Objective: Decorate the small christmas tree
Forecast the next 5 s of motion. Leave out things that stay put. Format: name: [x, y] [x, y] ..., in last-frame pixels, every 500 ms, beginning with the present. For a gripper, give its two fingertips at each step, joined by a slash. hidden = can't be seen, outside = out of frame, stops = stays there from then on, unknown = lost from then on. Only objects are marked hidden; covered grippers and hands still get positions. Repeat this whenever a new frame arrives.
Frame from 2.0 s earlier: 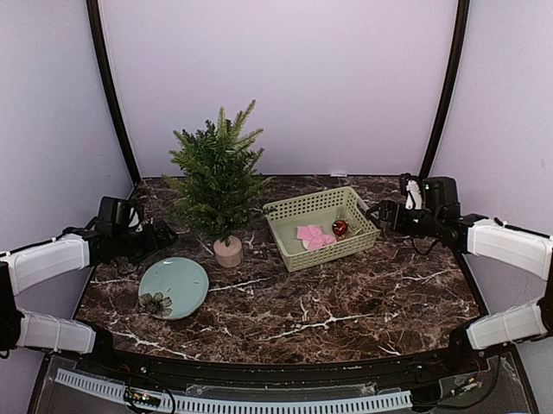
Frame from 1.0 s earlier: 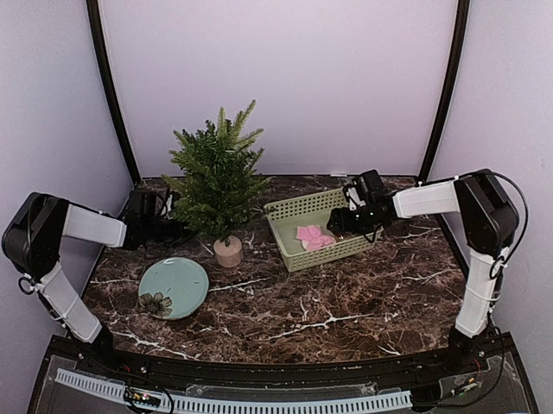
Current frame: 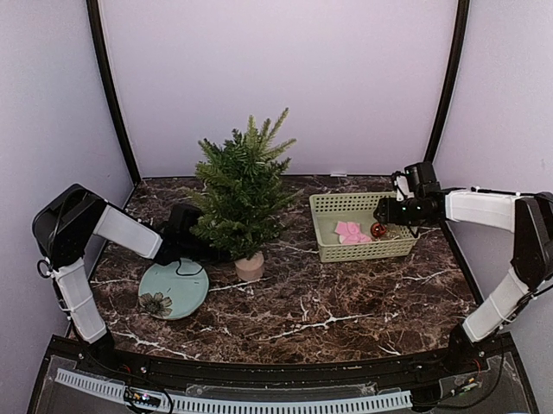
red bauble: [378, 229] [378, 229] [369, 227] [366, 226] [364, 226] [365, 226] [378, 227] [368, 228] [383, 227] [389, 230] [384, 227]
string lights with clear battery box: [391, 229] [391, 229] [390, 229] [389, 229] [390, 219] [393, 199] [406, 183] [386, 184] [388, 175] [387, 147] [378, 184]
robot's left gripper: [240, 257]/[247, 255] [237, 264]/[249, 261] [229, 249]/[243, 246] [225, 245]/[240, 243] [212, 224]/[228, 222] [186, 200]/[202, 200] [179, 196]/[194, 199] [181, 195]/[197, 200] [179, 188]/[194, 196] [176, 168]/[188, 184] [246, 185]/[257, 224]
robot's right gripper: [375, 214]/[395, 216] [383, 220]/[396, 220] [380, 220]/[394, 220] [378, 221]/[389, 222] [382, 206]/[383, 206] [391, 171]/[392, 171] [398, 147]/[399, 147] [385, 150]/[386, 150] [382, 139]/[383, 139] [393, 95]/[394, 95] [382, 140]/[382, 140]

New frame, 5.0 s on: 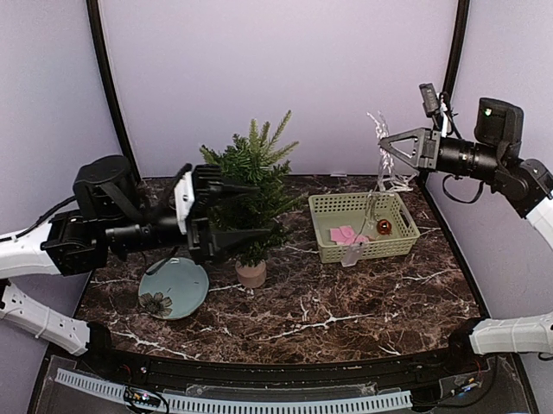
string lights with clear battery box: [378, 187] [367, 216] [359, 228] [357, 230] [346, 244] [348, 244] [342, 247] [315, 244] [316, 235] [312, 222] [307, 202]
robot's left gripper: [257, 188]/[267, 229] [345, 227]/[350, 258] [362, 233]/[366, 255] [365, 243]/[365, 244] [345, 203]/[345, 205] [322, 174]/[322, 175] [319, 161]/[319, 162] [318, 120]/[319, 122] [322, 80]/[323, 82] [326, 55]/[327, 56] [302, 12]/[303, 13]
robot's right gripper: [381, 143]/[382, 143] [366, 182]/[366, 183] [359, 194]/[359, 194] [355, 199]/[355, 199] [354, 219]/[354, 219] [360, 234]/[360, 235] [367, 250]/[367, 250] [358, 237]/[372, 236] [354, 242]/[356, 225] [332, 276]/[335, 250] [326, 287]/[329, 280]

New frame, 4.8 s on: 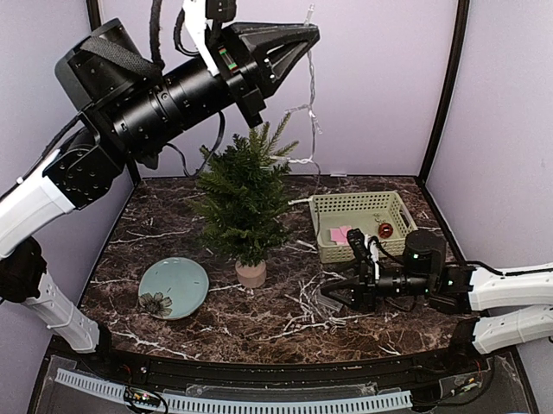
string lights with clear battery box: [311, 205] [299, 197] [284, 192] [283, 191] [280, 187] [281, 179] [281, 171] [281, 168] [294, 181] [310, 191] [308, 188]
robot's left gripper: [315, 29]/[316, 30] outside outside outside outside outside outside outside outside outside outside
robot's right gripper: [322, 291]/[326, 278] [332, 281]/[332, 281] [318, 296]/[331, 272] [290, 297]/[299, 274] [312, 289]/[312, 288] [356, 279]/[356, 279] [375, 280]/[375, 280] [385, 282]/[385, 282] [366, 263]/[380, 265] [362, 258]/[381, 246] [338, 294]/[347, 268]

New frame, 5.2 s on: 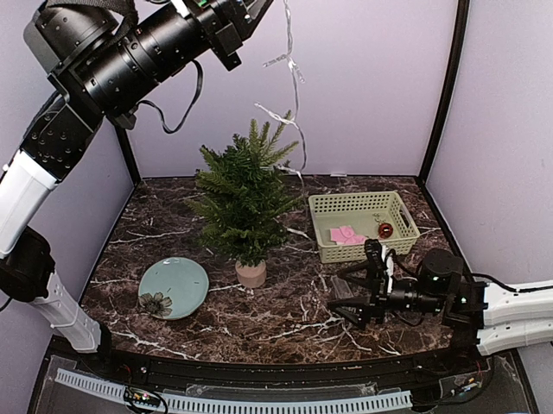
string lights with clear battery box: [307, 186] [304, 185] [300, 184] [297, 180] [307, 173] [328, 151] [313, 164] [292, 160] [293, 173] [297, 186] [298, 190]
robot's left gripper: outside outside outside outside outside outside [197, 37]/[198, 37] [142, 40]/[143, 40] [174, 91]/[175, 91] [218, 134]/[218, 135] [252, 129]/[252, 130]
robot's right gripper: [329, 304]/[338, 275] [306, 306]/[315, 281] [300, 313]/[308, 293] [310, 292]/[311, 292] [349, 211]/[349, 210] [377, 152]/[377, 151] [357, 141]/[358, 141] [341, 143]/[342, 143] [331, 155]/[331, 155] [324, 161]/[324, 161] [320, 164]/[321, 164]

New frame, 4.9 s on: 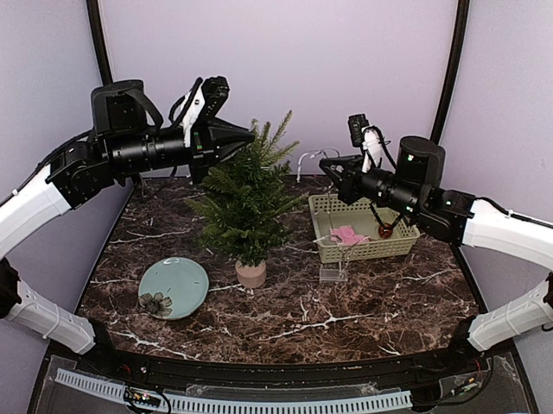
string lights with clear battery box: [298, 190] [298, 192] [296, 194] [292, 197] [290, 206] [290, 210] [290, 210] [291, 210] [294, 211] [292, 216] [289, 219]
robot's left gripper: [252, 135]/[253, 136] [259, 142]/[259, 143] [260, 151]/[264, 169] [239, 120]/[248, 151] [240, 123]/[253, 159] [237, 134]/[250, 171] [222, 137]/[236, 173] [219, 141]/[233, 174] [223, 157]/[236, 189] [273, 241]/[275, 275] [268, 262]/[271, 297]
robot's right gripper: [321, 164]/[321, 163] [320, 165]/[320, 165] [319, 167]/[319, 166] [316, 176]/[318, 175] [317, 205]/[332, 196] [340, 253]/[355, 241] [337, 279]/[356, 269] [343, 278]/[344, 277] [356, 262]/[356, 262] [342, 261]/[342, 261] [326, 295]/[340, 280]

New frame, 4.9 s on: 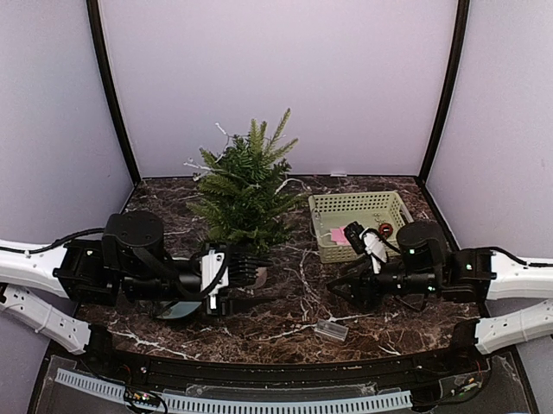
string lights with clear battery box: [289, 219] [289, 219] [289, 219] [289, 219] [289, 219] [289, 219] [288, 216] [286, 211] [284, 208] stops
robot's left gripper: [272, 264]/[275, 299] [251, 254]/[258, 288] [240, 255]/[250, 289] [228, 254]/[240, 288] [229, 270]/[241, 303] [234, 282]/[244, 315] [235, 283]/[246, 315] [268, 311]/[272, 342] [288, 309]/[300, 331] [290, 287]/[306, 304] [293, 289]/[308, 302]
robot's right gripper: [328, 287]/[340, 273] [316, 307]/[330, 295] [293, 288]/[313, 278] [297, 254]/[313, 250] [304, 252]/[316, 250] [303, 249]/[311, 248] [301, 249]/[301, 249] [304, 221]/[304, 221] [309, 217]/[309, 217] stops

